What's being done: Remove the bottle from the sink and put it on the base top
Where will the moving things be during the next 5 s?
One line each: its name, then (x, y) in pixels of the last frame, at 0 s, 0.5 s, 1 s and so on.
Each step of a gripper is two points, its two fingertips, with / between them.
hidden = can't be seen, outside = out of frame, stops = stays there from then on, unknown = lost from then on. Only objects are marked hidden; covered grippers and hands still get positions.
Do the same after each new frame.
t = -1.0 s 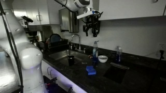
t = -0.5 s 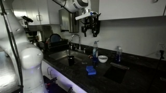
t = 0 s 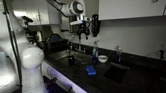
gripper: (87, 39)/(81, 39) (79, 42)/(73, 42) (78, 43)/(73, 42) (78, 43)/(73, 42) (78, 43)/(73, 42) (78, 43)/(72, 42) (75, 46)/(69, 44) (73, 49)/(67, 48) (73, 53)/(68, 51) (75, 54)/(69, 53) (76, 56)/(70, 55)

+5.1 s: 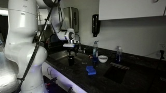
black bottle with silver rim: (71, 62) (71, 62) (71, 62) (71, 62) (71, 62) (72, 59) (73, 56) (73, 53) (75, 51) (78, 55) (81, 56)
gripper: (76, 56)/(70, 55) (76, 56)/(70, 56) (76, 58)/(71, 57) (76, 58)/(71, 58) (74, 59)/(72, 58) (74, 57)/(74, 57) (76, 53)/(76, 53) (74, 47)/(74, 47) (76, 45)/(76, 45) (79, 49)/(78, 49) (83, 52)/(83, 52)

